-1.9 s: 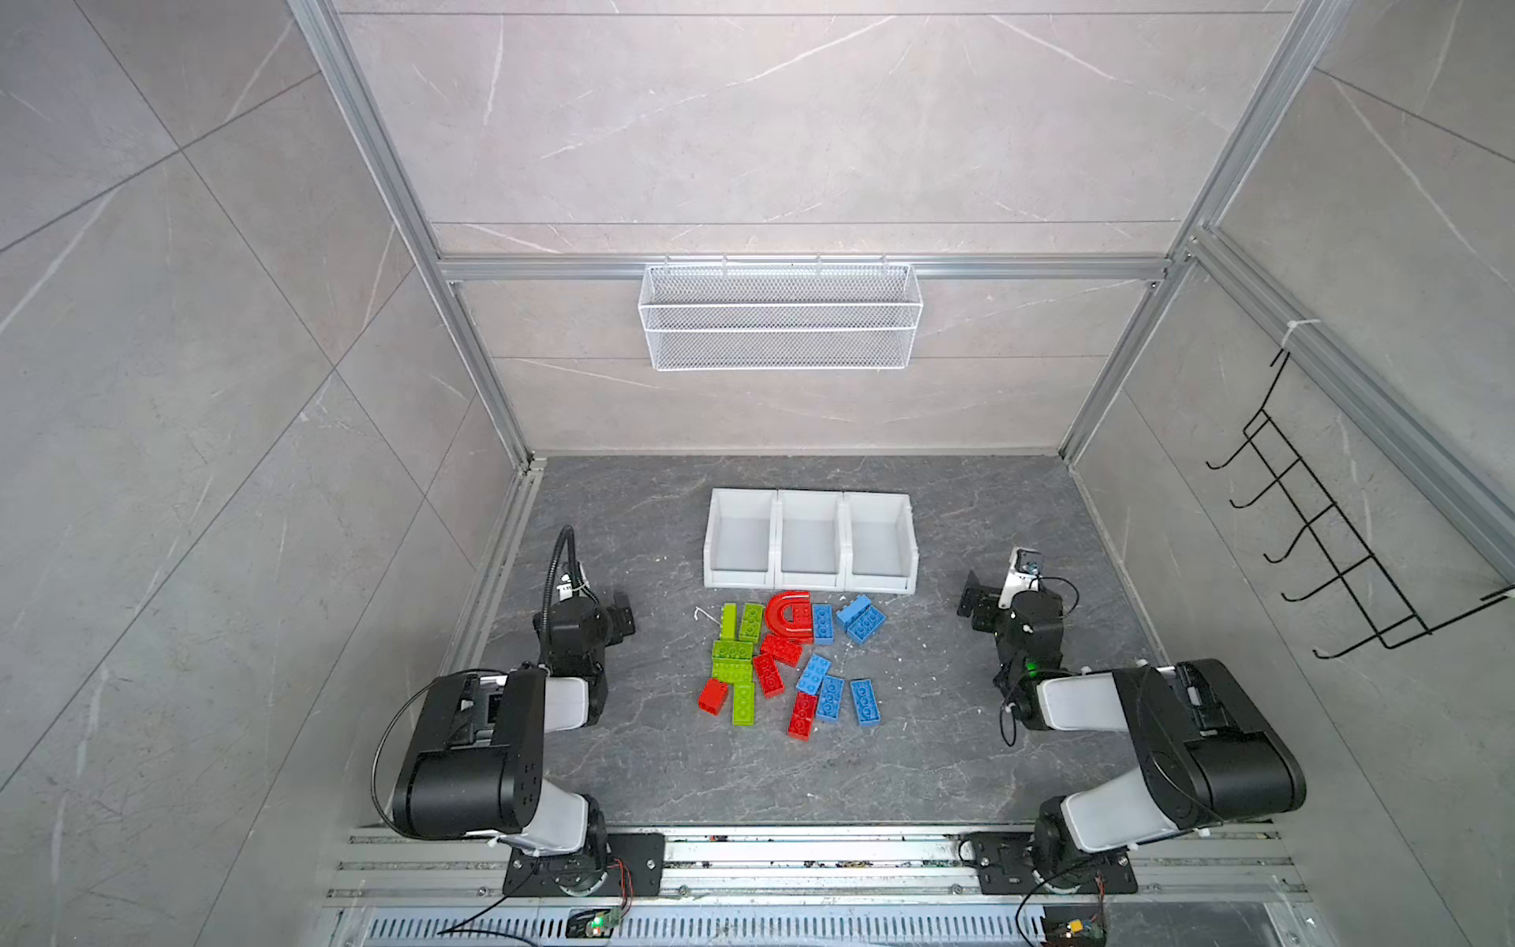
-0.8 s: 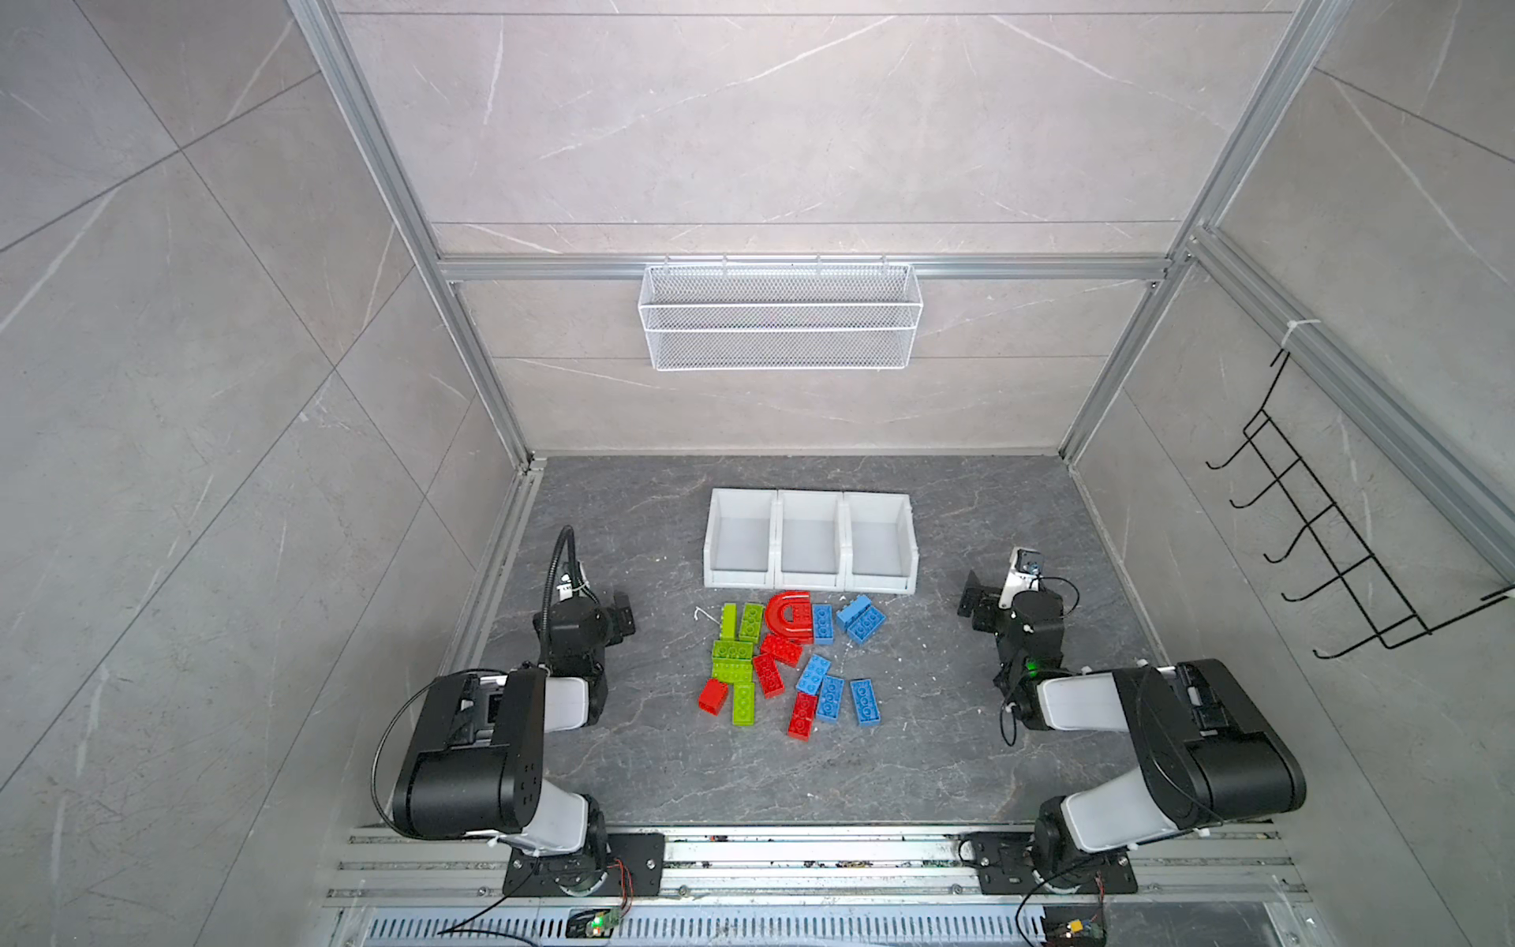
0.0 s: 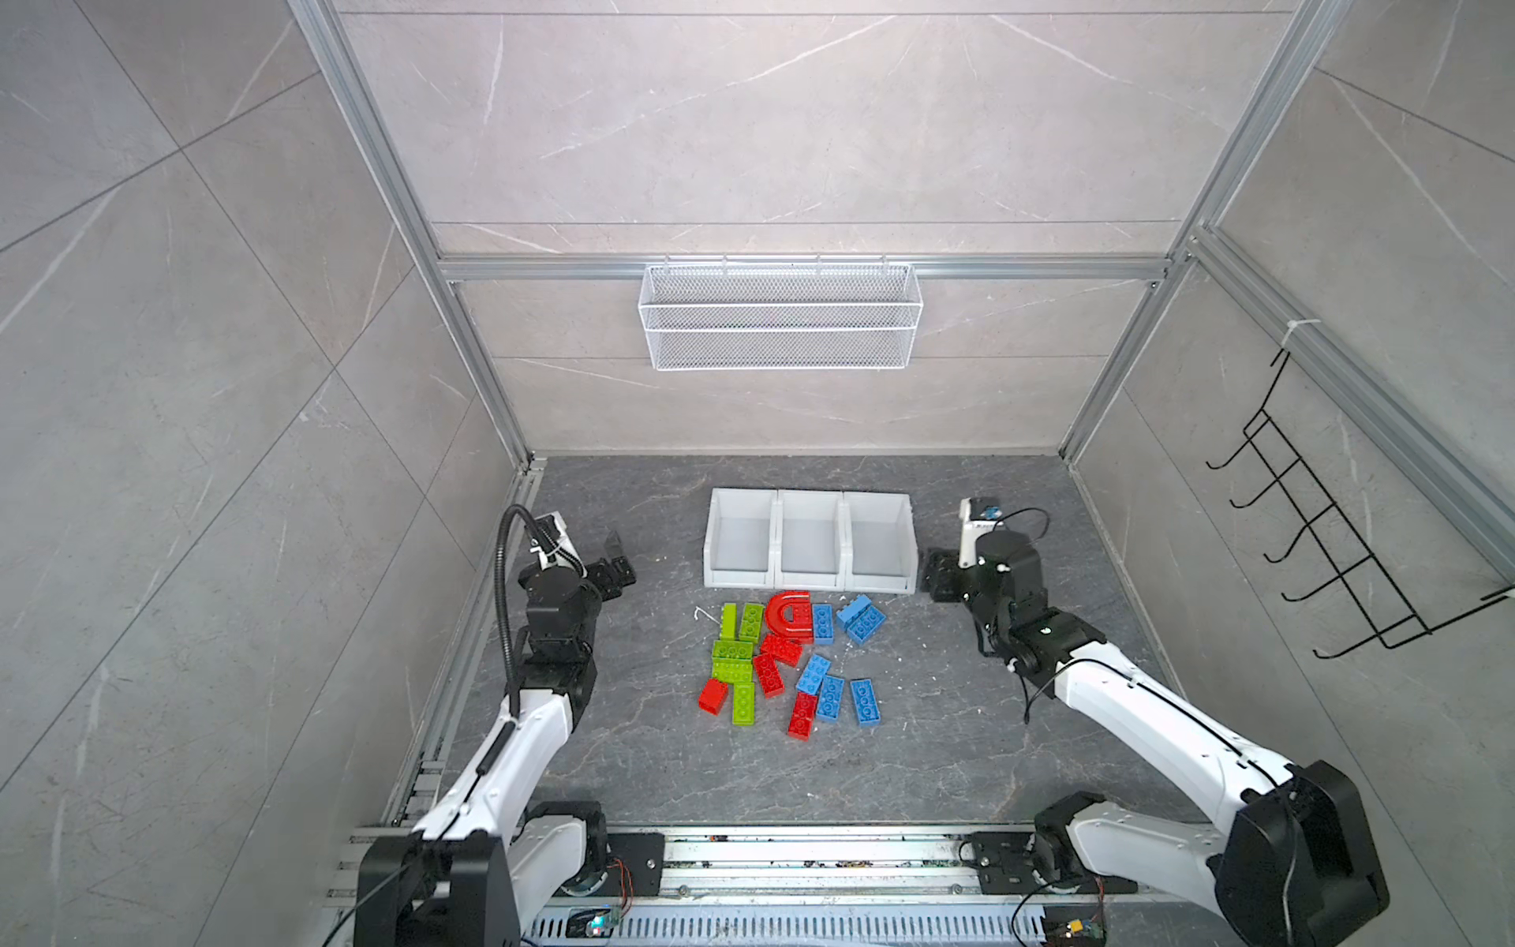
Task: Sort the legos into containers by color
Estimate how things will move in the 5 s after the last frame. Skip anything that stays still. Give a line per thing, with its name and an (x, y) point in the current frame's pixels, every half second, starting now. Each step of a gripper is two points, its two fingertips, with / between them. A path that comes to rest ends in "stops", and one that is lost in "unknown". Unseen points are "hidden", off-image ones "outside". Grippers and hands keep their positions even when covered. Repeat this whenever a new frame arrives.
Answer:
blue lego brick: (864, 701) hidden hidden hidden hidden hidden hidden (864, 556) stops
robot's left gripper: (560, 554)/(621, 536) (664, 608)/(720, 607) stops
robot's right gripper: (921, 549)/(965, 550) (851, 693)/(890, 681) (847, 707)/(883, 696) (853, 703)/(879, 695) (859, 669)/(879, 665) (869, 564)/(888, 562) (860, 534)/(877, 533) (853, 543)/(877, 542) (859, 557)/(890, 555) (817, 677)/(847, 670) (817, 689)/(848, 683)

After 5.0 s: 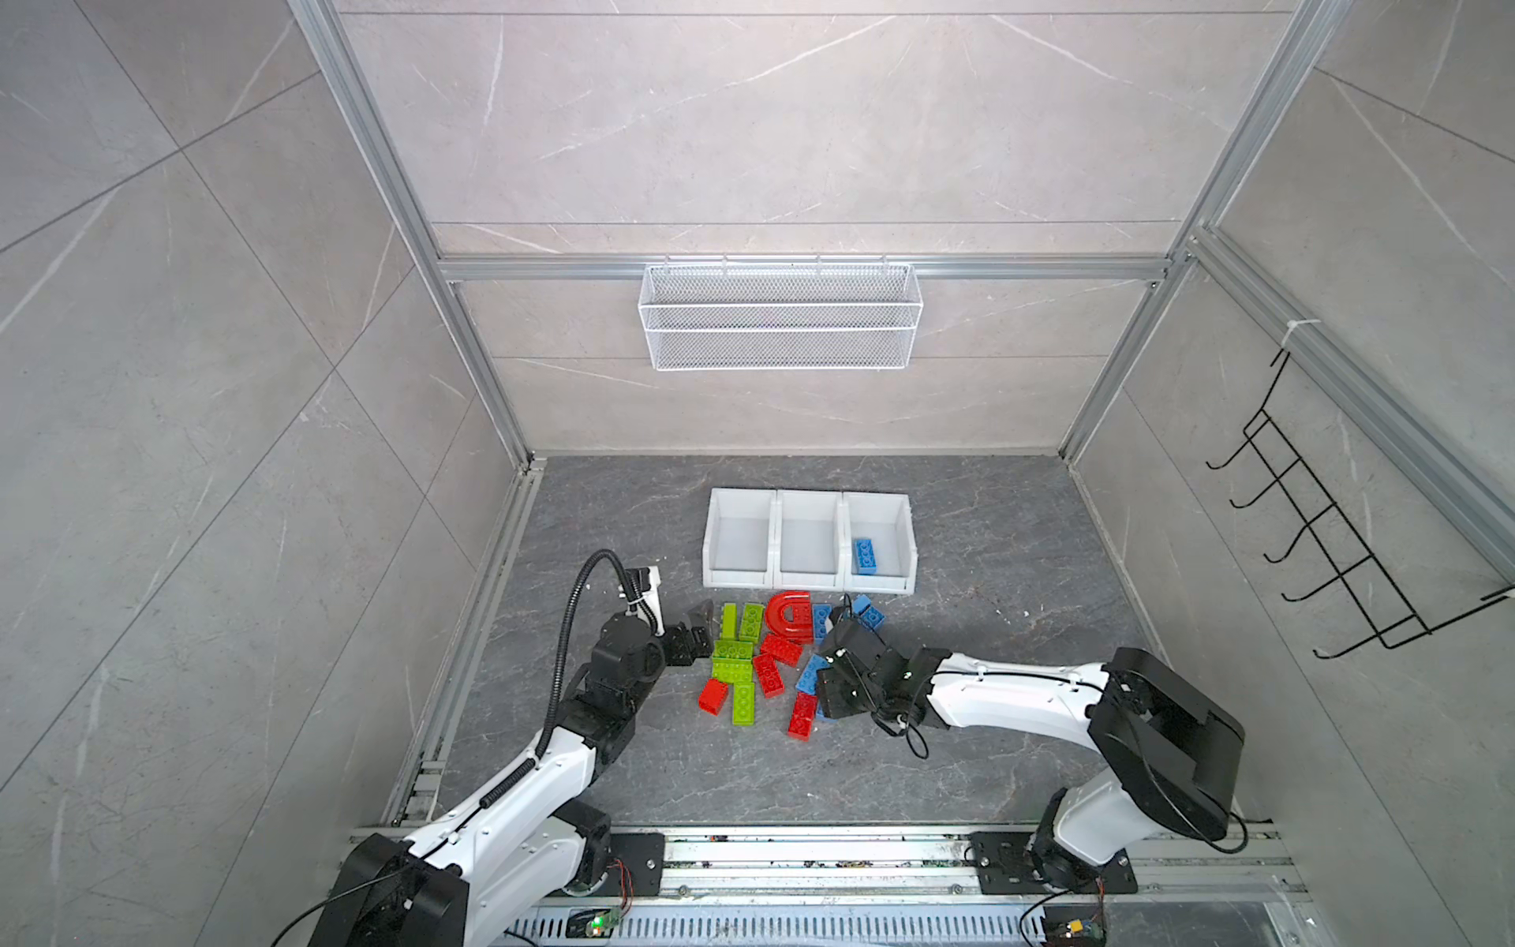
robot's right gripper: (817, 689)/(848, 683) (828, 690)/(853, 686) (845, 694)/(865, 691) (855, 643)/(875, 641) (867, 541)/(885, 542) (863, 530)/(880, 532) (856, 537)/(878, 539) (867, 547)/(897, 547) (858, 618)/(893, 614) (856, 616)/(889, 612) (865, 637)/(900, 634)

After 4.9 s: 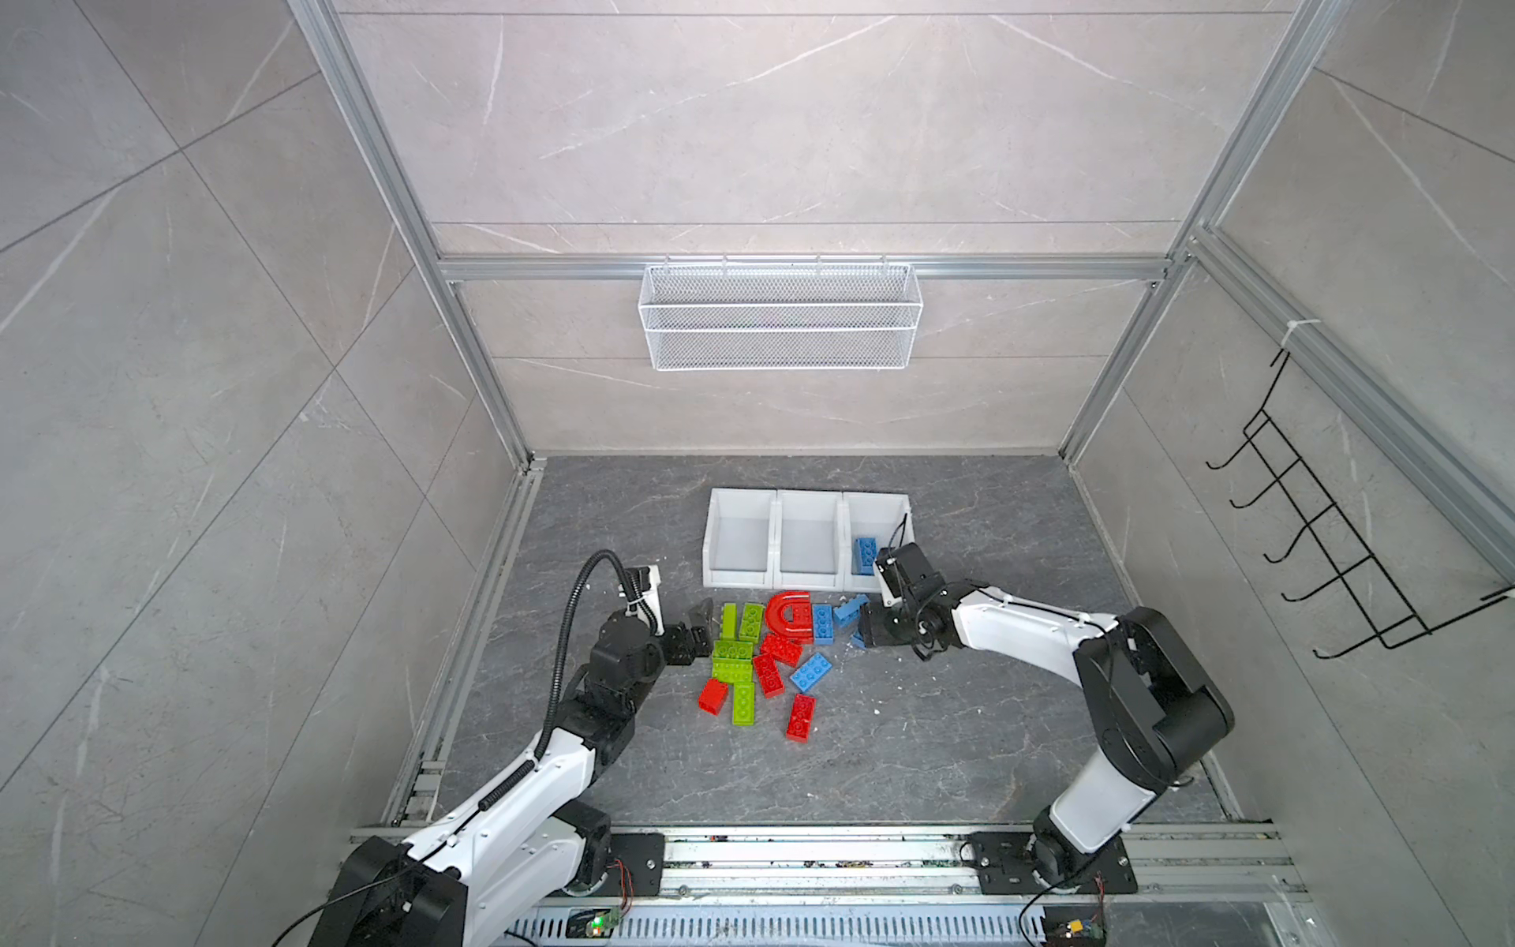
blue lego brick: (866, 632) (874, 642) hidden hidden hidden hidden hidden hidden (885, 559) hidden hidden
robot's right gripper: (861, 629)/(895, 626) (882, 649)/(917, 647) (861, 647)/(894, 641) (859, 647)/(888, 641) (865, 641)/(884, 637) (869, 547)/(888, 544) (874, 540)/(891, 538) (875, 547)/(896, 545) (870, 540)/(899, 538) (845, 605)/(875, 605) (842, 606)/(874, 607)

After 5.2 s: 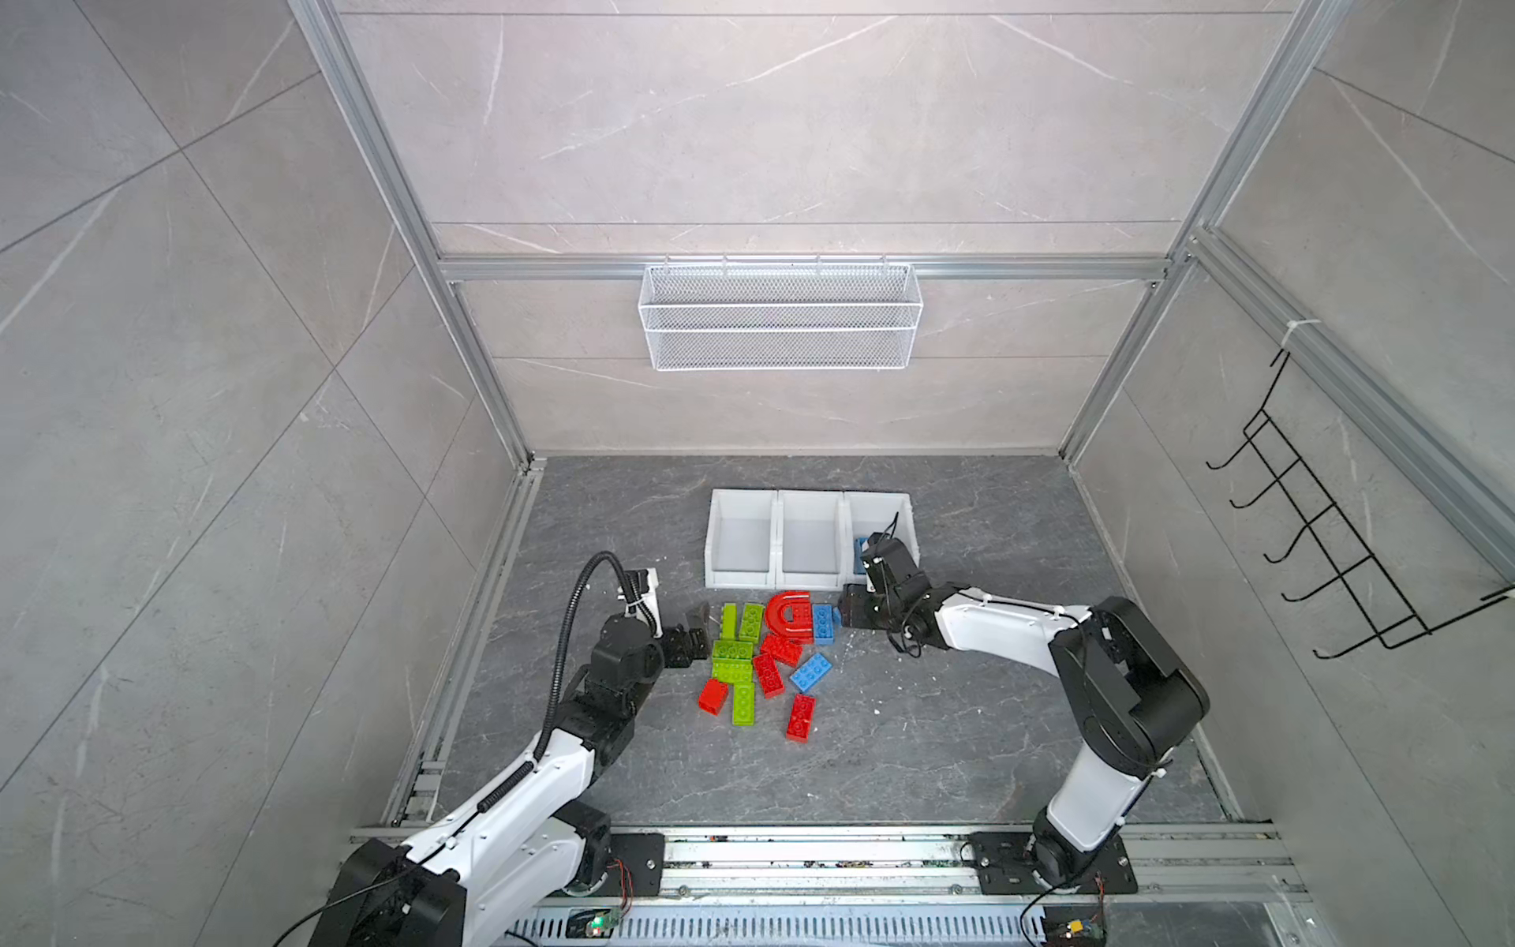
blue lego brick: (852, 608) hidden (866, 611) hidden hidden hidden hidden hidden hidden hidden (888, 545)
robot's right gripper: (840, 604)/(872, 605) (837, 603)/(868, 604) (870, 618)/(903, 620) (857, 610)/(888, 603) (857, 619)/(881, 613) (865, 617)/(879, 613) (879, 576)/(893, 574) (880, 529)/(894, 527) (881, 541)/(894, 540) (876, 546)/(899, 544) (851, 585)/(878, 581)

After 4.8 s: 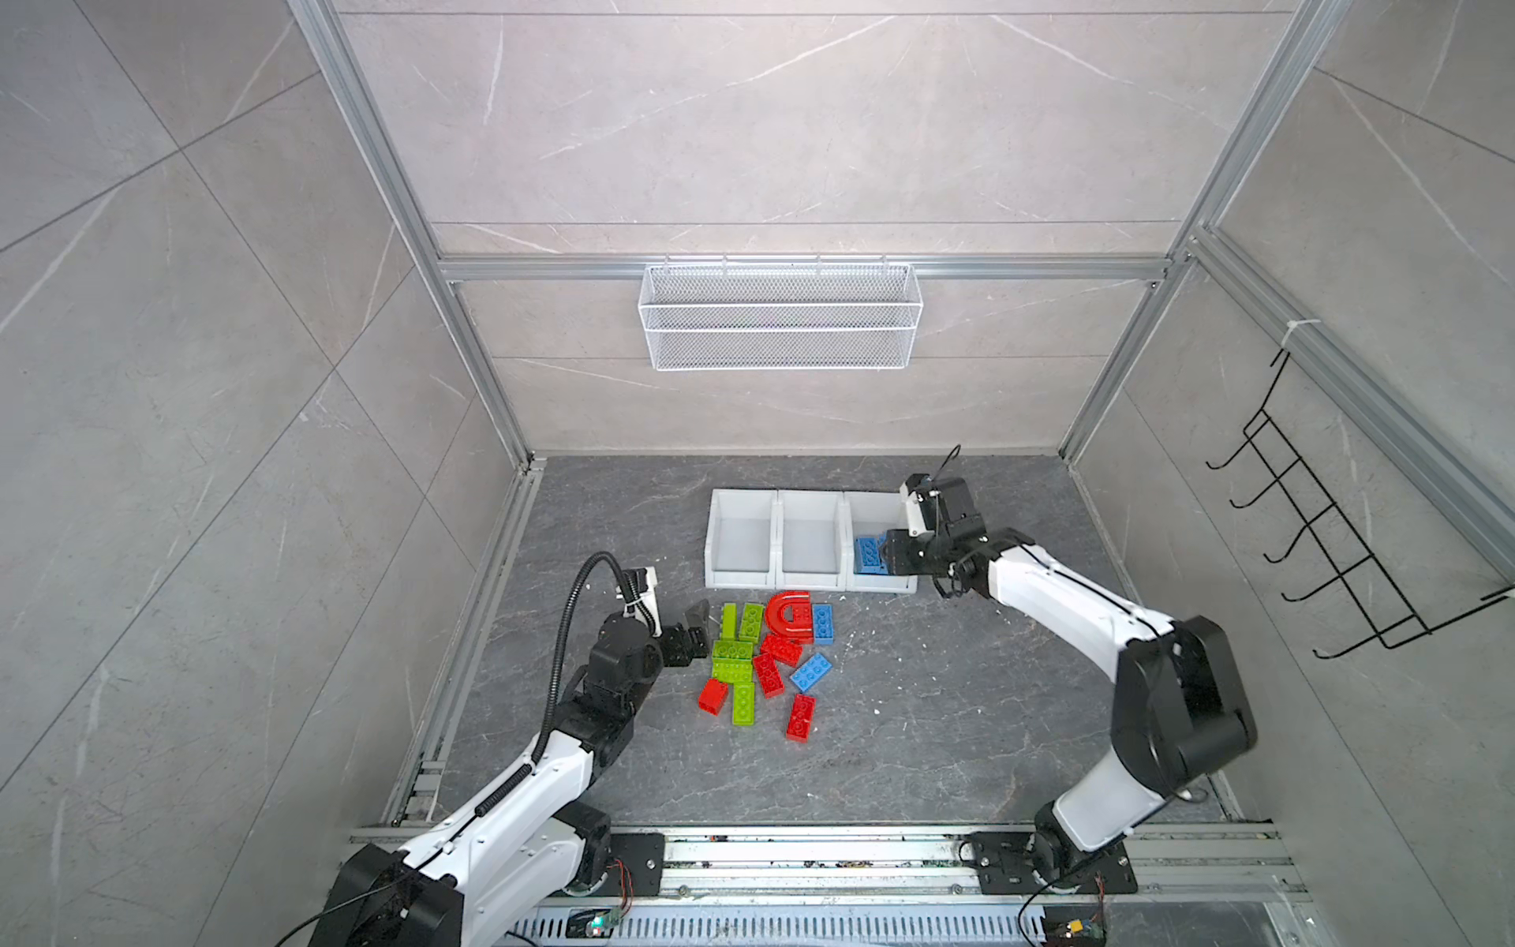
robot's right gripper: (881, 551)/(907, 550) (821, 643)/(849, 634) (815, 644)/(842, 636) (819, 634)/(844, 627) (816, 626)/(844, 618) (811, 611)/(839, 604) (805, 611)/(836, 605) (808, 600)/(842, 598) (851, 622)/(887, 619) (828, 611)/(858, 598) (833, 615)/(858, 604)

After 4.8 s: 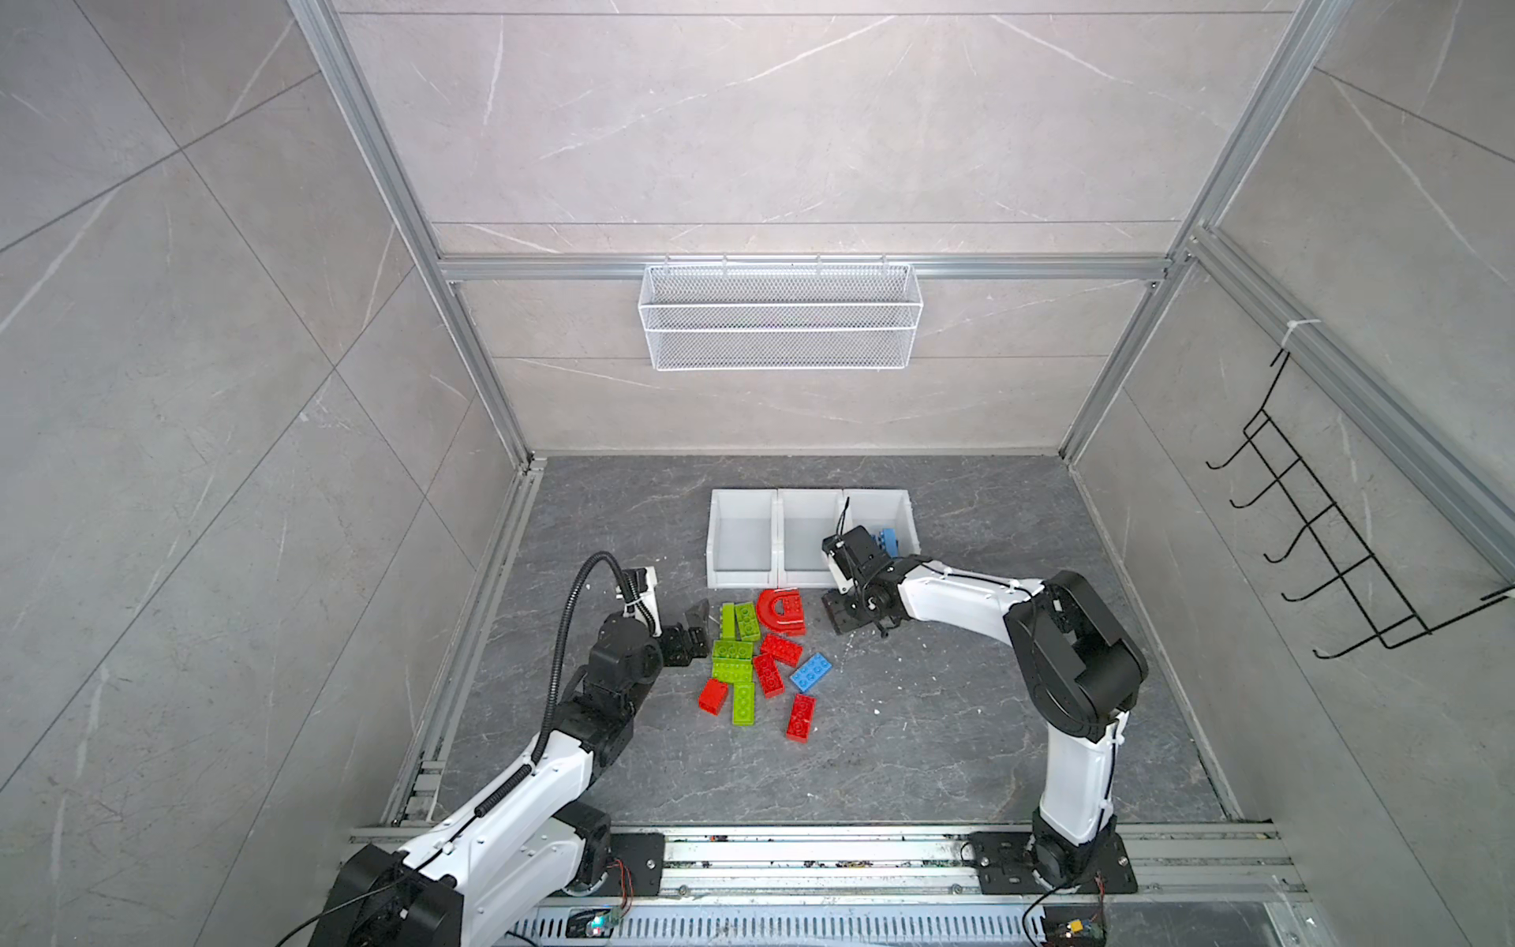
robot's right gripper: (831, 616)/(858, 604) (839, 613)/(857, 605) (877, 589)/(896, 585) (888, 535)/(906, 533) (885, 534)/(903, 532) (878, 540)/(908, 538) (839, 576)/(873, 565) (797, 683)/(833, 659) (790, 681)/(825, 653) (796, 682)/(831, 654) (803, 674)/(835, 649)

